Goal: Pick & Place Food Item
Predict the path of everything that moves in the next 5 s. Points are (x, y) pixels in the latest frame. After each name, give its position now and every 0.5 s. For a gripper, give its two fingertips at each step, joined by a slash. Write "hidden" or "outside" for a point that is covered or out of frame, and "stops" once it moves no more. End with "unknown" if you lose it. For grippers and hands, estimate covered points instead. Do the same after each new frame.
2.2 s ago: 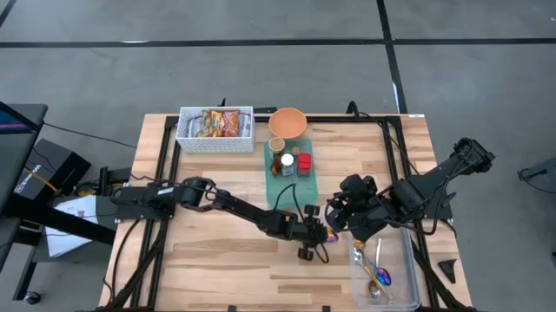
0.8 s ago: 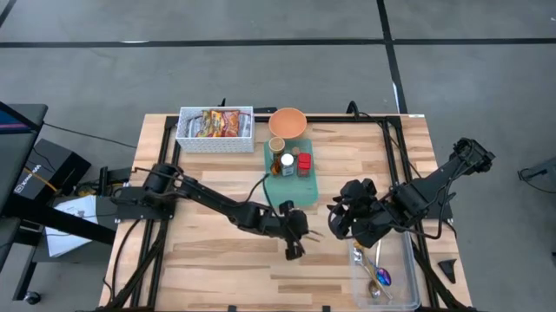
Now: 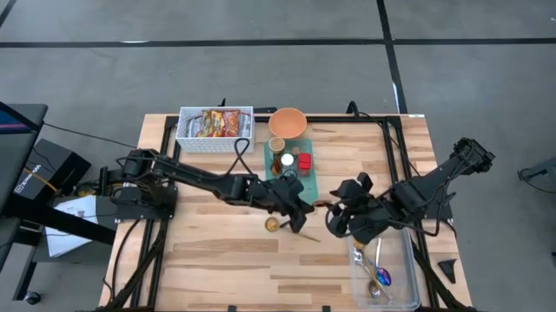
iridescent spoon: (305, 211) (308, 211) (313, 210) (321, 213) (343, 236) (365, 259) (377, 273) (376, 272) (375, 271) stops
robot's left gripper: (314, 210)/(314, 210) (317, 210)/(317, 210) (315, 210)/(315, 211) (293, 206)/(296, 219) (270, 197)/(270, 211) (266, 200)/(266, 210) (264, 206)/(264, 217) (262, 209)/(262, 220) stops
robot's right gripper: (323, 202)/(329, 193) (322, 201)/(327, 191) (323, 198)/(323, 198) (334, 202)/(335, 202) (363, 210)/(363, 210) (367, 235)/(367, 235) (374, 246)/(374, 246) (379, 240)/(379, 240) (377, 242)/(377, 242) (376, 251)/(372, 245) (382, 282)/(381, 279)

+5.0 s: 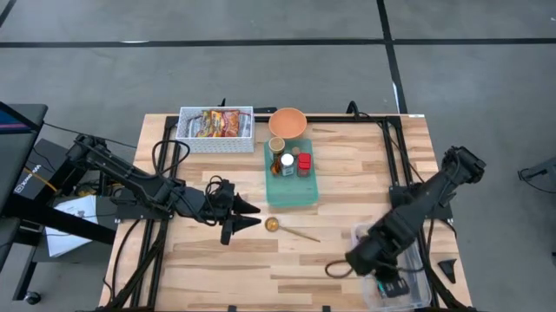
robot's left gripper: (261, 212)/(261, 222) (260, 216)/(260, 225) (260, 218)/(260, 226) (260, 218)/(259, 227) (258, 208)/(259, 217) (264, 234)/(262, 247) (288, 229)/(286, 241) (286, 227)/(282, 238) (282, 225)/(278, 236) (277, 231)/(276, 234) (278, 225)/(278, 226)
robot's right gripper: (382, 282)/(381, 279) (381, 306)/(381, 306) (365, 305)/(365, 305) (373, 298)/(373, 298) (342, 234)/(343, 230) (327, 219)/(328, 209) stops

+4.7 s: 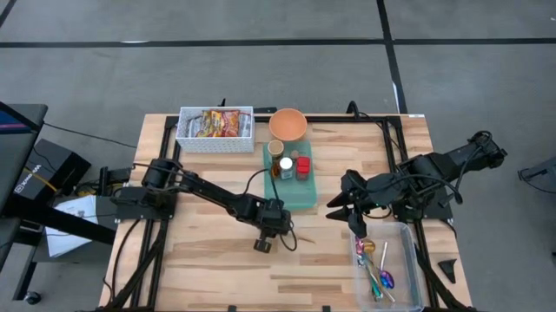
gold spoon: (286, 231) (288, 222) (283, 218) (285, 233) (295, 215) (307, 188) (314, 172) (314, 172) (314, 173) (314, 172) (330, 185)
robot's left gripper: (276, 232)/(276, 232) (281, 219)/(281, 219) (274, 217)/(274, 217) (278, 226)/(278, 226) (301, 219)/(301, 219) (312, 187)/(312, 187) (312, 182)/(312, 182) (312, 182)/(312, 182) (312, 181)/(312, 186) (311, 187)/(311, 206) (288, 208)/(289, 228)
robot's right gripper: (327, 216)/(327, 207) (326, 215)/(327, 206) (326, 215)/(327, 205) (326, 215)/(327, 205) (325, 213)/(326, 203) (316, 185)/(318, 175) (312, 171)/(316, 161) (313, 168)/(314, 167) (313, 168)/(313, 168) (314, 165)/(314, 165) (328, 173)/(328, 173)

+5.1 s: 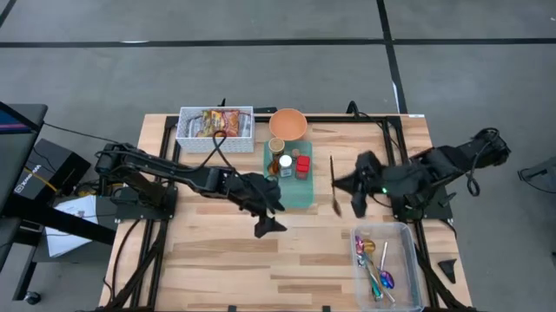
gold spoon: (334, 188) (376, 242) (385, 270) (384, 275) stops
robot's left gripper: (285, 211)/(286, 230) (279, 214)/(281, 231) (280, 209)/(283, 224) (280, 210)/(283, 225) (280, 210)/(283, 225) (280, 210)/(283, 225) (255, 206)/(253, 215) (251, 188)/(251, 188) (228, 198)/(228, 198) (219, 193)/(219, 193) (218, 189)/(218, 189)
robot's right gripper: (332, 182)/(332, 182) (371, 235)/(372, 235) (385, 264)/(385, 264) (383, 272)/(383, 272) (381, 268)/(381, 268) (378, 268)/(382, 264) (376, 227)/(376, 227) (370, 203)/(370, 203) (368, 205)/(368, 205) (367, 206)/(367, 206) (363, 206)/(363, 206)

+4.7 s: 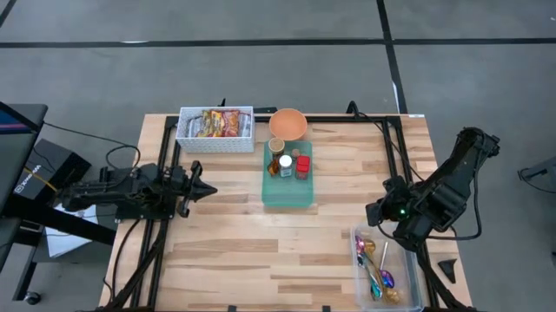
robot's right gripper: (367, 206)/(367, 206) (358, 206)/(358, 206) (311, 189)/(311, 189) (305, 169)/(305, 169) (334, 176)/(334, 176) (346, 178)/(346, 178) stops

